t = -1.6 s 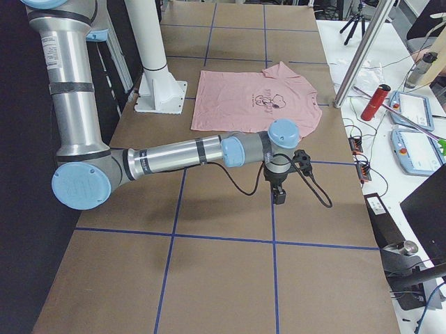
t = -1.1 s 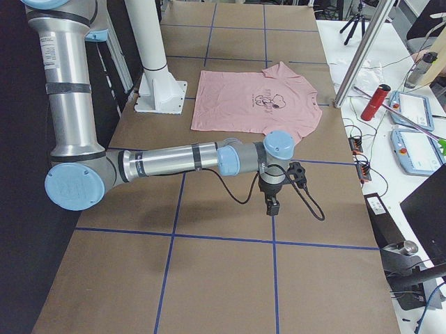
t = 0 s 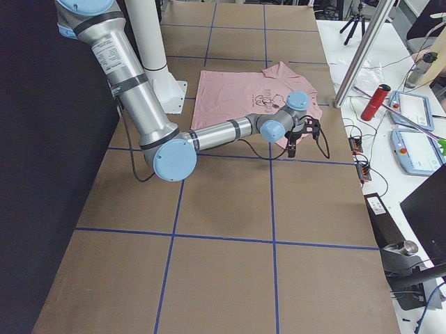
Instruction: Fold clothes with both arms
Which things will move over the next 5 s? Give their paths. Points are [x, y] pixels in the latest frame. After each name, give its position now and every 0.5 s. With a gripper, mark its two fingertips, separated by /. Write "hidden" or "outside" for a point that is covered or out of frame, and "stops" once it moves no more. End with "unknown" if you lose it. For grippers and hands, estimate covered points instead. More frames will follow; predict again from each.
robot's left gripper: outside outside outside outside outside outside outside [273, 22]/[272, 25] [280, 50]/[280, 56] [282, 59]/[282, 64] [281, 62]/[281, 65]
robot's right gripper: [290, 141]/[290, 156] [291, 138]/[288, 151] [288, 141]/[285, 151] [287, 144]/[287, 145] [288, 131]/[287, 131] [290, 119]/[290, 119] [291, 106]/[289, 115] [276, 103]/[272, 118] [264, 98]/[260, 114] [261, 95]/[258, 111] [261, 93]/[258, 110]

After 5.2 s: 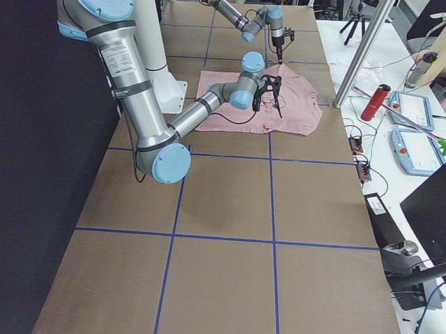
robot's left gripper: [280, 62]/[281, 66] [282, 64]/[282, 64] [284, 71]/[284, 71] [287, 80]/[287, 80] [287, 80]/[288, 82] [277, 74]/[278, 79] [275, 74]/[276, 78] [274, 73]/[276, 77] [266, 66]/[268, 69] stops
robot's right gripper: [261, 93]/[258, 109] [261, 93]/[258, 110] [261, 93]/[258, 110] [261, 94]/[258, 110] [261, 91]/[258, 108] [245, 90]/[239, 103] [215, 102]/[209, 110] [205, 117]/[197, 124] [201, 122]/[193, 129] [200, 124]/[192, 131] [196, 125]/[190, 131]

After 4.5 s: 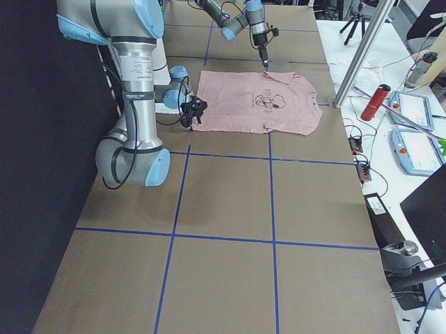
robot's left gripper: [265, 66]/[267, 68] [265, 66]/[267, 69] [264, 67]/[266, 69] [249, 70]/[252, 72] [214, 66]/[217, 71] [203, 68]/[207, 74] [202, 69]/[206, 75] [202, 71]/[205, 76] [202, 73]/[203, 75] [202, 72]/[202, 72] [198, 63]/[198, 63]
robot's right gripper: [200, 124]/[192, 131] [196, 125]/[190, 131] [194, 129]/[192, 130] [194, 123]/[194, 123] [196, 119]/[195, 119] [196, 119]/[196, 119] [196, 119]/[196, 120] [196, 119]/[196, 119] [196, 118]/[196, 118] [196, 117]/[196, 117] [184, 110]/[184, 110]

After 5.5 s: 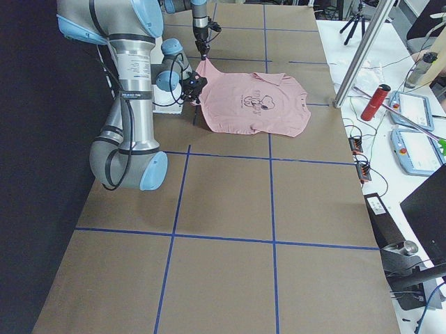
pink T-shirt: [253, 102] [259, 103] [266, 103] [270, 103] stops
robot's left gripper: [204, 61]/[204, 61] [232, 62]/[232, 62] [260, 63]/[260, 63] [275, 64]/[275, 64] [281, 70]/[281, 70] [281, 71]/[281, 71] [282, 70]/[283, 70] [282, 65]/[285, 67] [277, 62]/[281, 63] stops
robot's right gripper: [198, 103]/[198, 104] [229, 102]/[229, 102] [263, 118]/[262, 118] [282, 126]/[282, 126] [290, 128]/[289, 128] [291, 127]/[291, 127] [292, 123]/[290, 127] [278, 109]/[272, 121] [254, 108]/[247, 121] [251, 114]/[243, 125] [247, 122]/[240, 131]

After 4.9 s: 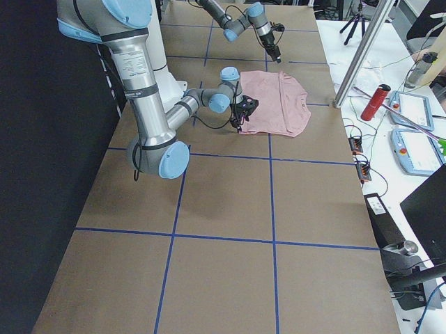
pink T-shirt: [272, 104] [272, 104] [272, 104] [272, 104] [248, 110] [229, 116] [221, 118] [212, 120] stops
robot's left gripper: [275, 62]/[280, 64] [276, 62]/[280, 64] [276, 62]/[280, 64] [276, 62]/[280, 63] [276, 60]/[280, 61] [274, 59]/[279, 60] [266, 61]/[271, 61] [238, 70]/[243, 72] [223, 77]/[228, 80] [219, 79]/[224, 83] [215, 81]/[220, 85]
robot's right gripper: [248, 121]/[241, 130] [245, 126]/[239, 133] [243, 129]/[241, 132] [240, 128]/[240, 128] [216, 122]/[215, 122] [172, 113]/[172, 113] [175, 109]/[170, 115] [209, 93]/[198, 106] [225, 90]/[215, 103] stops

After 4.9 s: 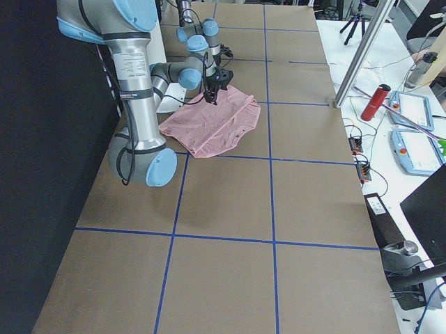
pink T-shirt: [211, 120] [211, 120] [212, 120] [216, 118] [230, 111] [245, 105] [255, 99] stops
robot's left gripper: [216, 81]/[220, 85] [216, 82]/[219, 85] [218, 83]/[218, 84] [231, 79]/[231, 79] [269, 72]/[269, 72] [293, 72]/[293, 72] [283, 63]/[286, 64] [279, 60]/[283, 60] stops
robot's right gripper: [225, 91]/[216, 105] [226, 91]/[217, 105] [226, 92]/[217, 105] [226, 93]/[217, 106] [227, 92]/[217, 105] [227, 90]/[217, 103] [221, 91]/[211, 102] [216, 100]/[206, 109] [216, 101]/[207, 109] [215, 104]/[208, 110] [215, 105]/[208, 111]

